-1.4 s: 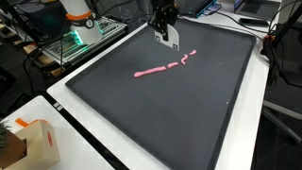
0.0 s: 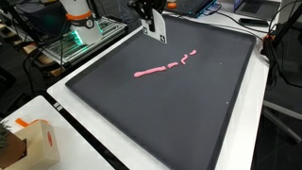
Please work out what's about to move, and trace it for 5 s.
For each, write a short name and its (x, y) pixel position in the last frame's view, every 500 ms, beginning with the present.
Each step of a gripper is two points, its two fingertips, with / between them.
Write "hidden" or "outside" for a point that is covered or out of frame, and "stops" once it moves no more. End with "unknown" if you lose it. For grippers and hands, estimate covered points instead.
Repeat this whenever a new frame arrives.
white dough scraper with markers: (154, 26) (153, 26) (152, 27) (156, 29) (164, 31) (170, 31) (176, 31) (181, 30) (187, 28) (191, 27) (194, 27)
gripper: (153, 31)/(154, 31) (137, 29)/(138, 29) (143, 28)/(144, 28) (153, 32)/(154, 32) (161, 35)/(162, 35) (168, 37)/(168, 37) (174, 36)/(174, 36) (180, 34)/(180, 33) (186, 31)/(186, 31) (191, 31)/(191, 30) (193, 31)/(193, 31)

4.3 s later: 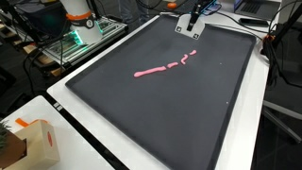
white dough scraper with markers: (190, 26) (193, 27) (195, 28) (198, 28) (199, 30) (199, 32) (195, 34) (184, 37) (172, 40) (161, 43) (156, 44)
gripper: (189, 31)/(189, 30) (192, 31)/(192, 31) (195, 31)/(195, 31) (197, 32)/(197, 32) (198, 34)/(198, 34) (197, 37)/(198, 37) (192, 39)/(193, 39) (183, 40)/(183, 40) (170, 43)/(170, 43) (159, 46)/(160, 46) (153, 47)/(154, 46)

